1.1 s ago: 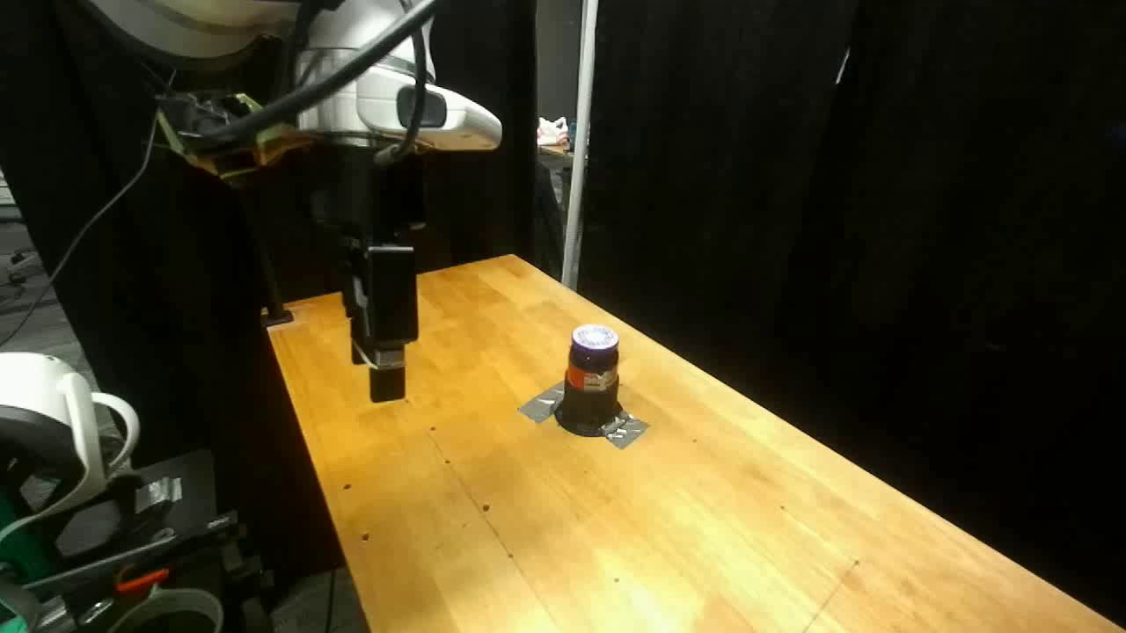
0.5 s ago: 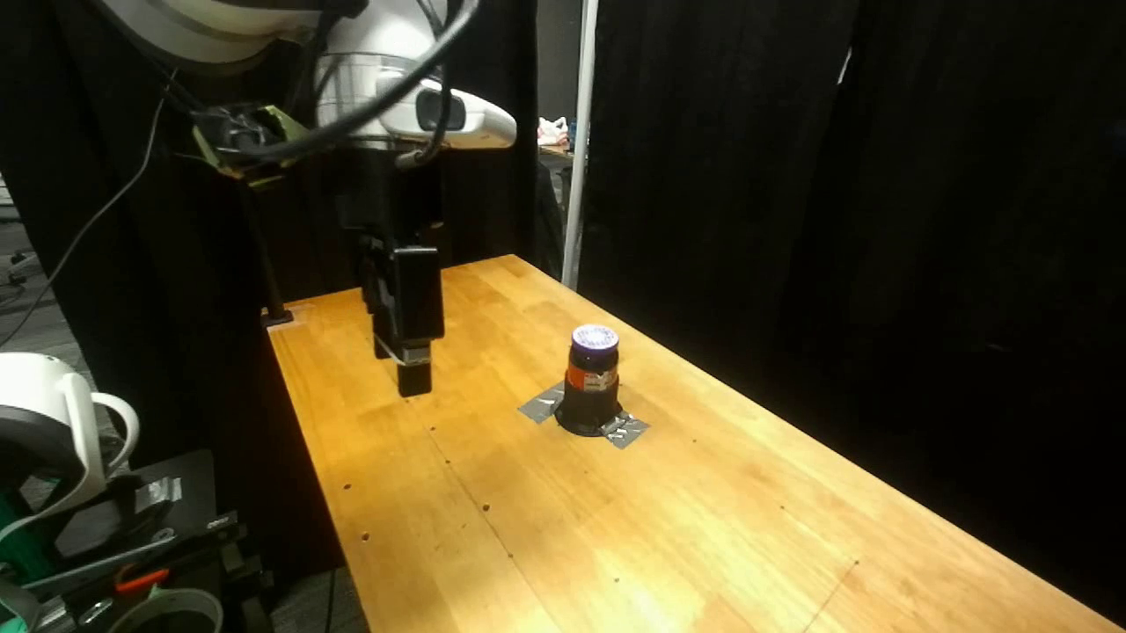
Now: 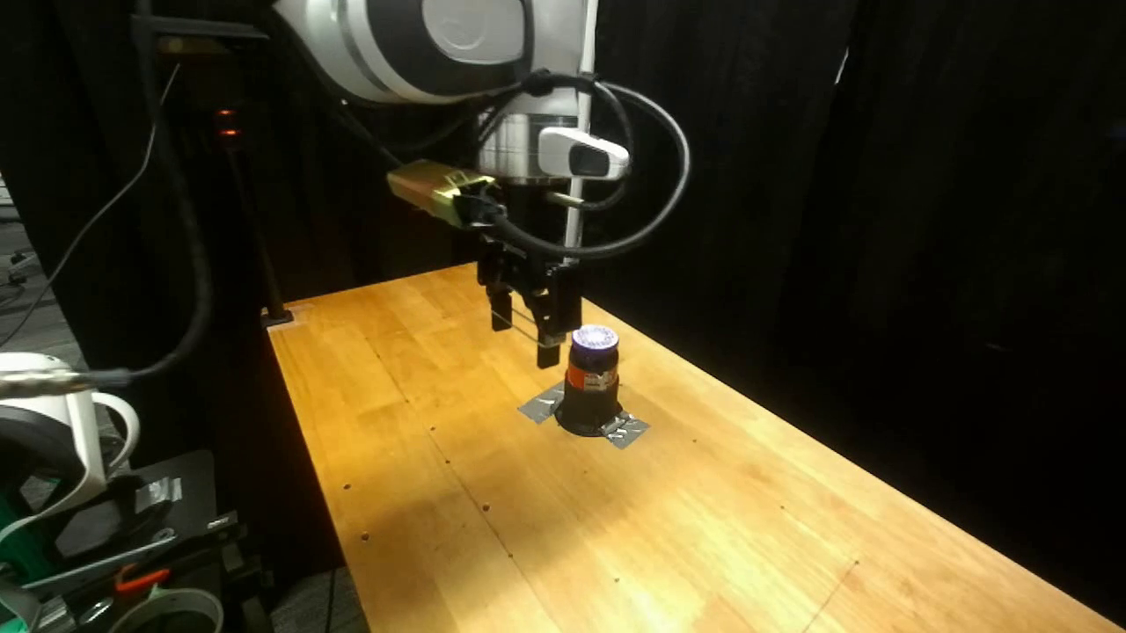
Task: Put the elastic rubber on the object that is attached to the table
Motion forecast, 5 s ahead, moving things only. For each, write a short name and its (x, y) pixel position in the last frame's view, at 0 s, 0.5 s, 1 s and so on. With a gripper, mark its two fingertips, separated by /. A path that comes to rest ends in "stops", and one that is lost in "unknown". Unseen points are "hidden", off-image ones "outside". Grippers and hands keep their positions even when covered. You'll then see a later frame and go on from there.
thin tan rubber band: (524, 329) (590, 321) (609, 321) (609, 331) (595, 334) (591, 341) (580, 345) (578, 351) (579, 356) (580, 362) (583, 365)
gripper: (547, 365)/(503, 331) (612, 352)/(568, 315) (631, 353)/(589, 320) (629, 360)/(588, 328) (614, 371)/(572, 340) (610, 370)/(566, 344) (590, 372)/(548, 345) (593, 380)/(553, 352) (582, 389)/(547, 361) (561, 390)/(547, 378) (557, 405)/(549, 399)

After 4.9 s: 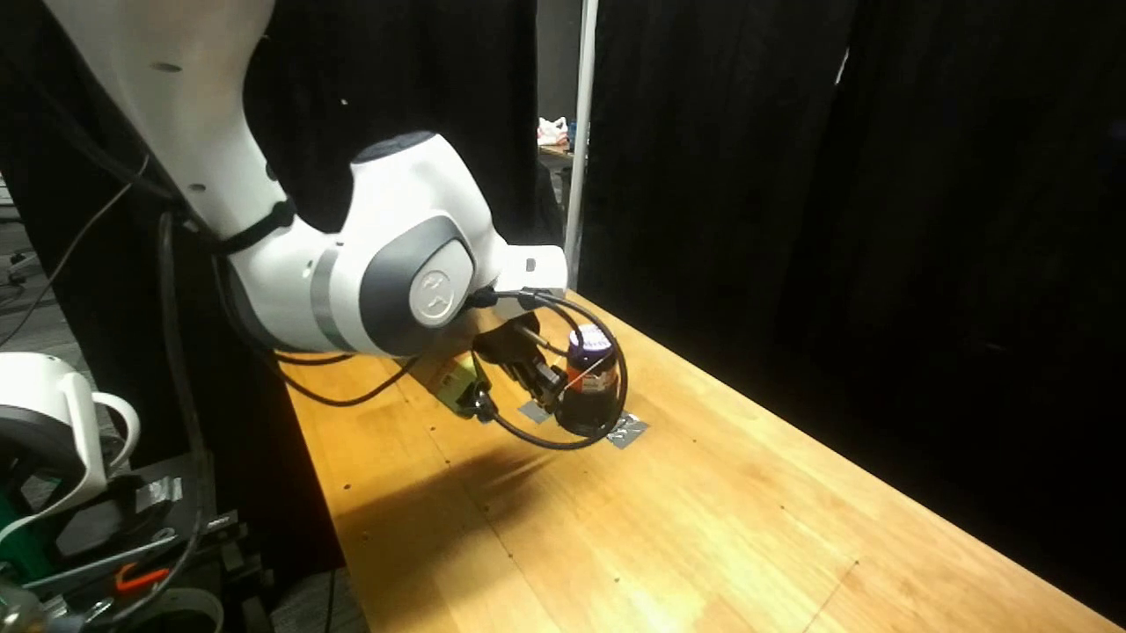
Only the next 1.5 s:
gripper: (551, 405)/(544, 400) (565, 386)/(557, 382) (529, 386)/(522, 382) (584, 315)/(577, 313)

